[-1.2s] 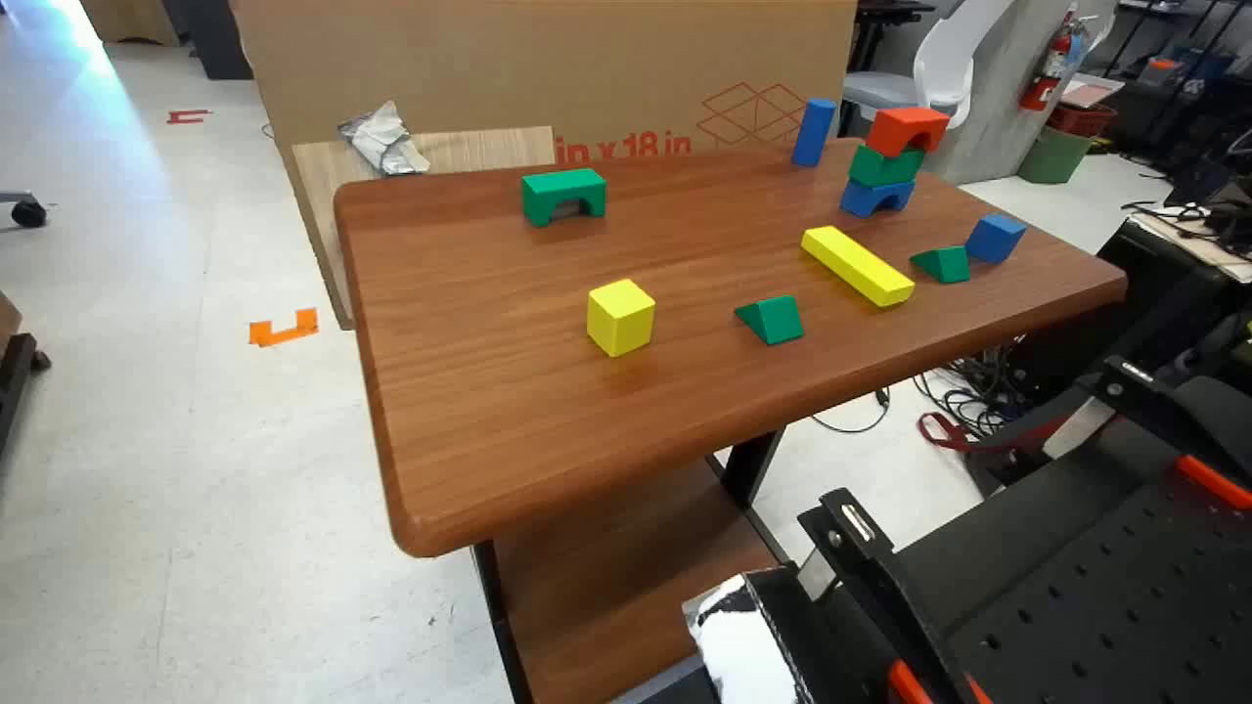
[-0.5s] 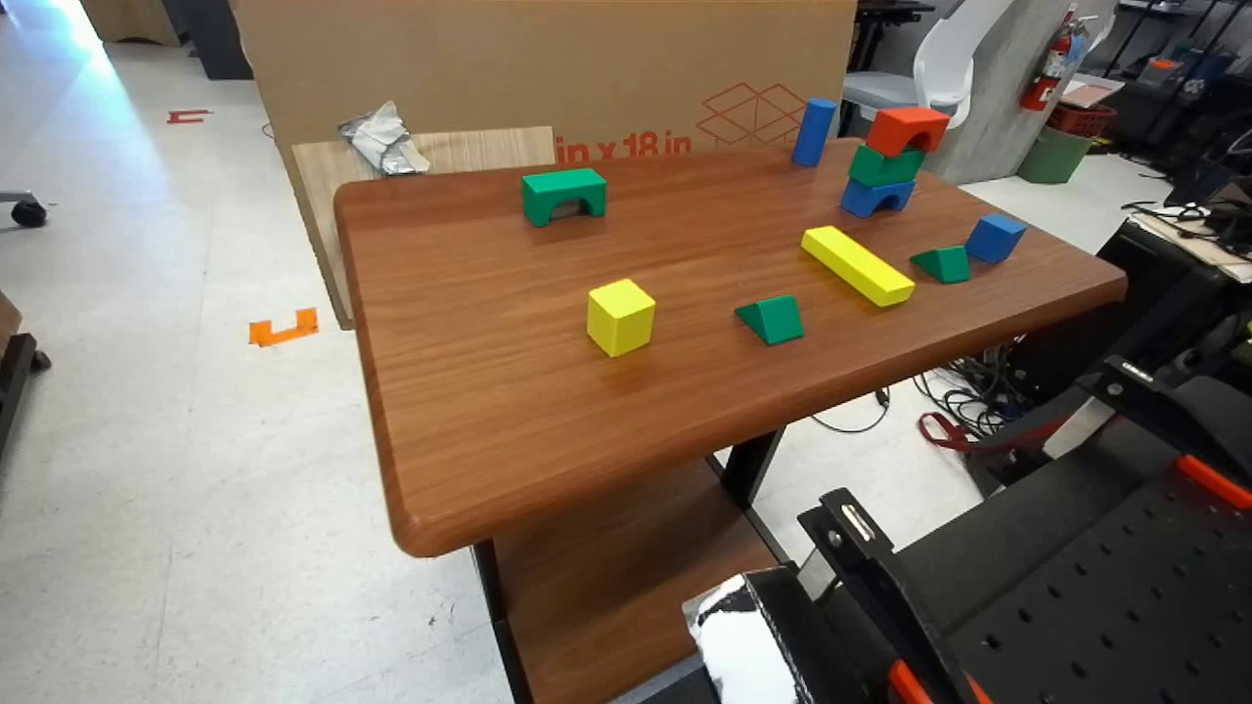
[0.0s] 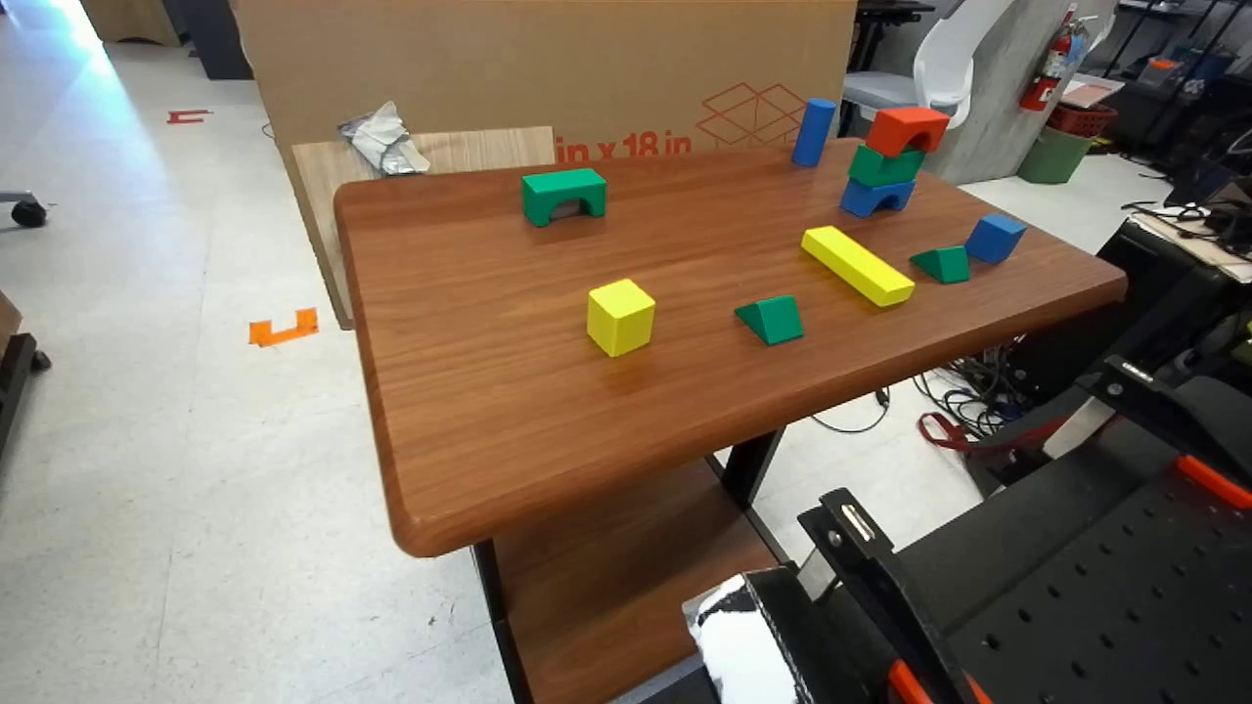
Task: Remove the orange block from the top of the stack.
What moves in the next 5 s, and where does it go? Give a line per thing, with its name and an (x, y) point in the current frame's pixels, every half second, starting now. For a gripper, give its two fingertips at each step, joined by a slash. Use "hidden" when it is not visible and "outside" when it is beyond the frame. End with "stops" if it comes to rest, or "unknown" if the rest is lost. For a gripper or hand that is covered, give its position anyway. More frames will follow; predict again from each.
orange arch block: (908, 131) (908, 131) (908, 131) (908, 131) (908, 131) (908, 131) (907, 131) (905, 130) (892, 109) (842, 105) (796, 146)
gripper: outside outside outside (1074, 27)/(988, 21) (1028, 65)/(950, 72) (991, 85)/(918, 94) (958, 106)/(887, 115) (935, 128)/(883, 136) (931, 100)/(882, 107) (871, 101)/(815, 106) (821, 146)/(762, 152)

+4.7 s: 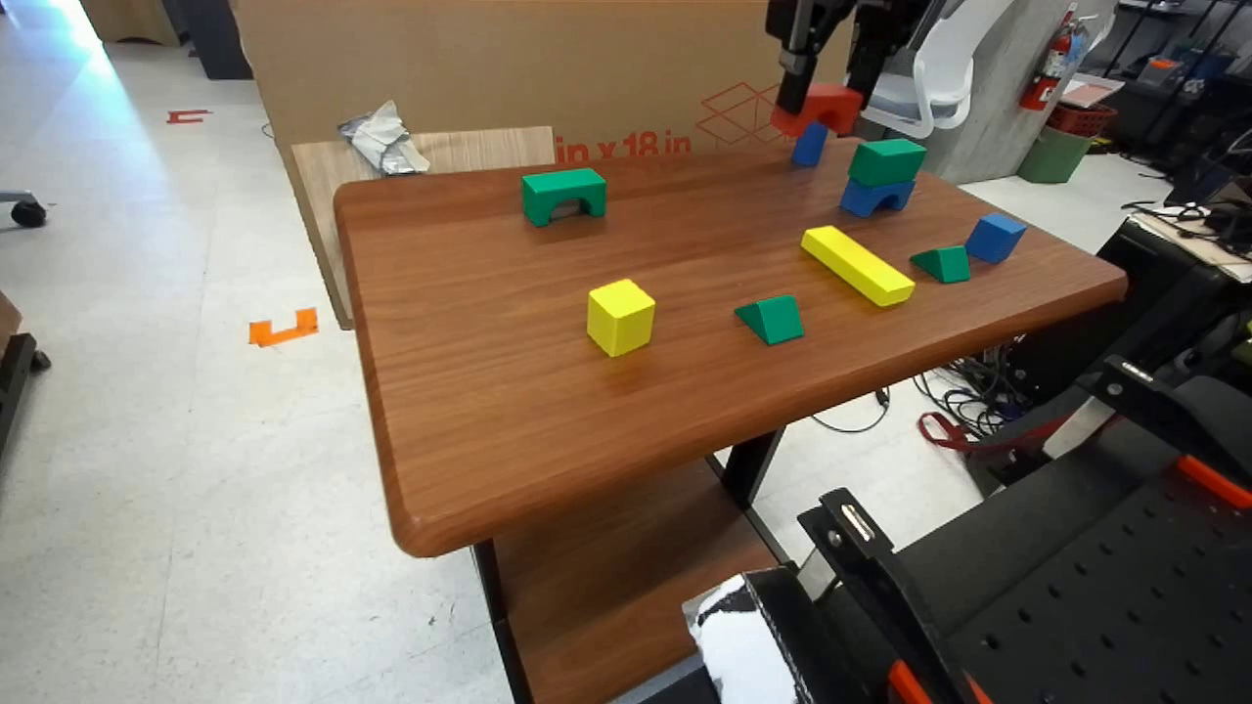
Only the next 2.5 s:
orange arch block: (818, 110) (785, 165) (766, 188) (757, 199) stops
gripper: (848, 110)/(790, 114) (813, 165)/(755, 172) (790, 198)/(734, 208) (799, 183)/(720, 198) (897, 89)/(809, 85) unknown

